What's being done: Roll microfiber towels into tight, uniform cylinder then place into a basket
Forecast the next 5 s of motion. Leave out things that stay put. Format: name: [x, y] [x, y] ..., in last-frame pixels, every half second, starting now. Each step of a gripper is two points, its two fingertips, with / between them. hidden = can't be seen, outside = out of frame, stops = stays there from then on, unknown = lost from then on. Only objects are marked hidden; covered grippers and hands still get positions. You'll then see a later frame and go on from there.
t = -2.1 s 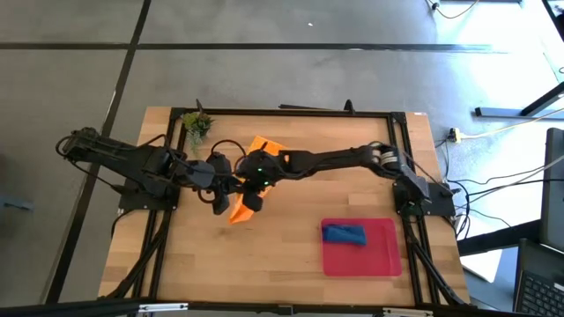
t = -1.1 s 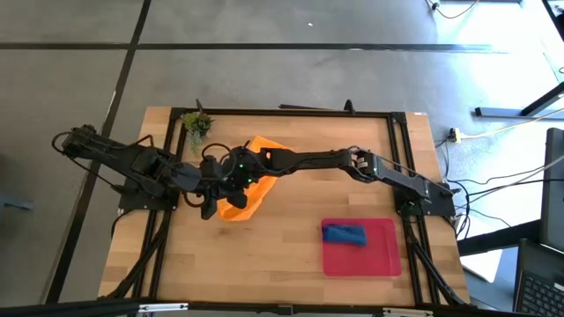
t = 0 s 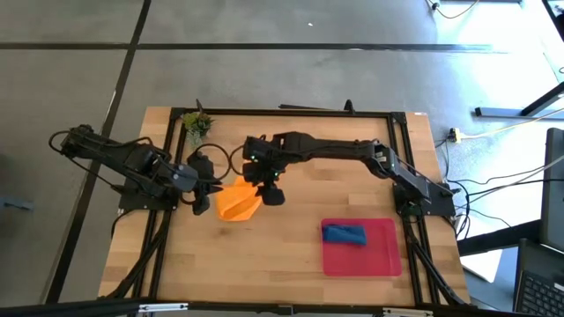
robot's left gripper: [221, 185]/[222, 190] [219, 185]/[220, 190] [219, 185]/[220, 190] [219, 185]/[220, 190] [219, 185]/[220, 189] [216, 184]/[217, 188] [214, 188]/[216, 191] [219, 181]/[223, 184] [221, 187]/[226, 190] [227, 189]/[232, 192] [231, 190]/[236, 193]
robot's right gripper: [256, 197]/[253, 188] [255, 210]/[252, 201] [256, 206]/[254, 197] [256, 209]/[253, 201] [255, 205]/[255, 203] [268, 204]/[268, 204] [259, 200]/[259, 200] [257, 197]/[257, 197] [259, 199]/[259, 199] [264, 200]/[264, 200] [272, 199]/[272, 199]

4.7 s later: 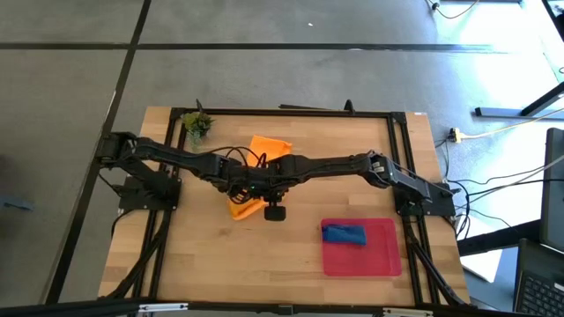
orange microfiber towel: [259, 177] [260, 177] [261, 177] [261, 177] [261, 177] [262, 177] [262, 177] [262, 179] [263, 173] [264, 161] [268, 150]
robot's left gripper: [230, 188]/[235, 191] [231, 189]/[235, 193] [224, 184]/[227, 189] [229, 191]/[231, 194] [233, 192]/[234, 195] [232, 193]/[233, 196] [231, 200]/[231, 200] [235, 198]/[235, 198] [236, 184]/[236, 184] [230, 159]/[230, 159] [228, 128]/[228, 128]
robot's right gripper: [267, 198]/[267, 198] [273, 200]/[273, 200] [273, 200]/[273, 200] [273, 199]/[273, 199] [272, 199]/[272, 199] [272, 198]/[272, 198] [273, 198]/[273, 198] [275, 195]/[275, 195] [282, 180]/[282, 180] [290, 156]/[290, 156] [302, 131]/[302, 131]

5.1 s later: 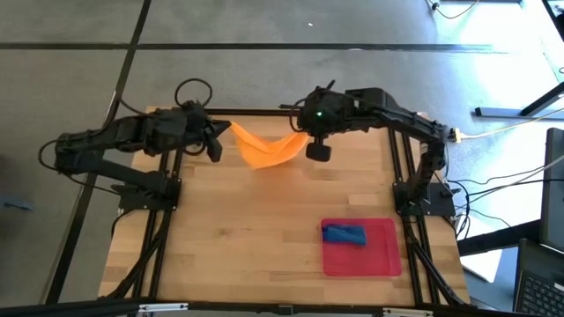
orange microfiber towel: [270, 148] [270, 143] [273, 134] [277, 122] [278, 118] [272, 149] [270, 169] [270, 175] [271, 175] [271, 171] [271, 168]
robot's left gripper: [230, 124]/[230, 124] [231, 110]/[231, 110] [227, 101]/[227, 101] [236, 87]/[236, 87] [235, 95]/[235, 95] [231, 138]/[231, 138] [228, 183]/[228, 183] [224, 188]/[224, 188] [227, 174]/[227, 174] [236, 158]/[236, 158] [237, 144]/[237, 144]
robot's right gripper: [304, 128]/[304, 128] [306, 124]/[306, 124] [308, 116]/[308, 116] [312, 95]/[312, 95] [311, 99]/[311, 99] [307, 147]/[307, 147] [302, 182]/[302, 182] [303, 195]/[303, 195] [306, 181]/[306, 181] [304, 163]/[304, 163] [304, 151]/[304, 151]

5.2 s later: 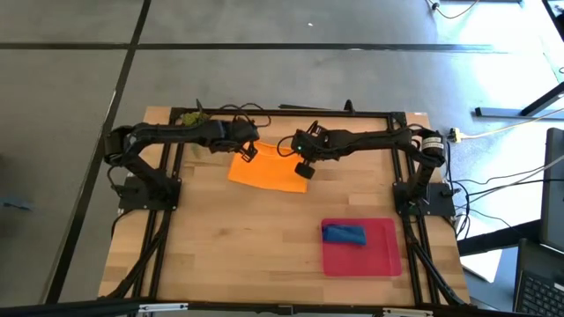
robot's left gripper: [239, 140]/[239, 140] [243, 137]/[243, 137] [244, 137]/[244, 137] [244, 138]/[244, 138] [247, 151]/[249, 152] [237, 169]/[239, 171] [238, 186]/[240, 188] [241, 202]/[243, 204] [242, 184]/[244, 186] [234, 177]/[236, 178] [229, 182]/[231, 183]
robot's right gripper: [304, 152]/[304, 152] [304, 152]/[304, 151] [303, 154]/[305, 149] [302, 155]/[305, 149] [295, 173]/[298, 168] [288, 189]/[290, 183] [291, 183]/[294, 178] [292, 170]/[295, 165] [288, 164]/[291, 158] [296, 180]/[299, 175] [295, 178]/[298, 174]

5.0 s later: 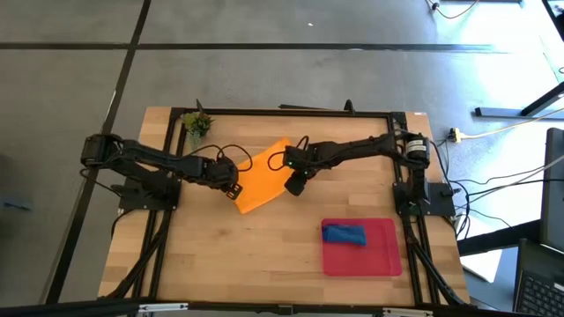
robot's left gripper: [229, 181]/[231, 183] [236, 193]/[238, 194] [241, 196]/[243, 198] [240, 183]/[242, 185] [230, 189]/[232, 190] [232, 197]/[234, 198] [236, 206]/[238, 207] [237, 202]/[239, 204] [233, 195]/[234, 198] [228, 192]/[228, 195] [226, 191]/[226, 194]
robot's right gripper: [295, 179]/[299, 174] [294, 171]/[298, 166] [293, 162]/[297, 157] [291, 169]/[295, 164] [289, 183]/[293, 179] [290, 174]/[294, 170] [288, 160]/[292, 156] [278, 177]/[278, 170] [280, 201]/[278, 194] [280, 211]/[278, 204] [278, 215]/[277, 208]

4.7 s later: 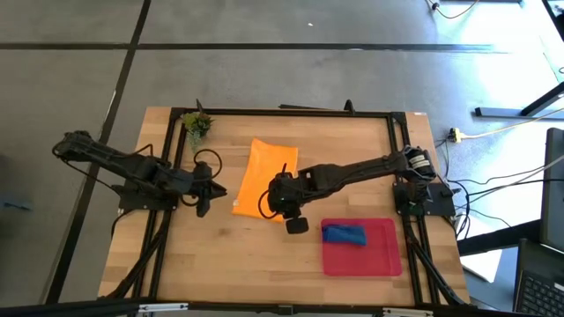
orange microfiber towel: [266, 180] [266, 180] [266, 180] [266, 180] [266, 180] [267, 180] [266, 178] [267, 172] [269, 169] [270, 166] [271, 165]
robot's right gripper: [279, 214]/[277, 207] [275, 215]/[273, 209] [278, 225]/[274, 214] [279, 227]/[275, 217] [278, 226]/[275, 216] [279, 219]/[278, 213] [274, 205]/[274, 205] [268, 176]/[268, 176] [284, 166]/[284, 166] [285, 168]/[287, 167] [283, 166]/[292, 161]

